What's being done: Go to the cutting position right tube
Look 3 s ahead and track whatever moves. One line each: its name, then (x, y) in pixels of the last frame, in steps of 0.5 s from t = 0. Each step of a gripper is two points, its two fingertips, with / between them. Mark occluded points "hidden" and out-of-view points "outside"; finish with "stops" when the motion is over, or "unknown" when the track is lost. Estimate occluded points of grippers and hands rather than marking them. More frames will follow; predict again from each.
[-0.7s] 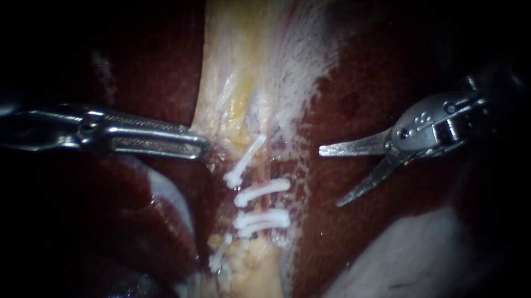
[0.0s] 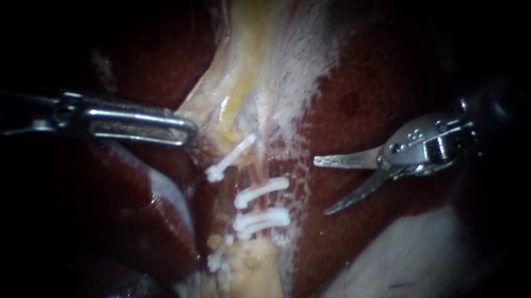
white surgical clip: (231, 158) (207, 163) (208, 163) stops
white surgical clip: (261, 191) (251, 203) stops
pair of white surgical clips: (261, 222) (252, 233) stops
left gripper: (197, 128)/(194, 137) (170, 123)/(168, 135) (170, 124)/(168, 136) (172, 124)/(170, 137) stops
right gripper: (314, 161)/(325, 213) (295, 187)/(305, 233) (275, 197)/(284, 236) (262, 207)/(263, 233) (253, 212)/(244, 230) (249, 212)/(234, 228) (248, 213)/(232, 229)

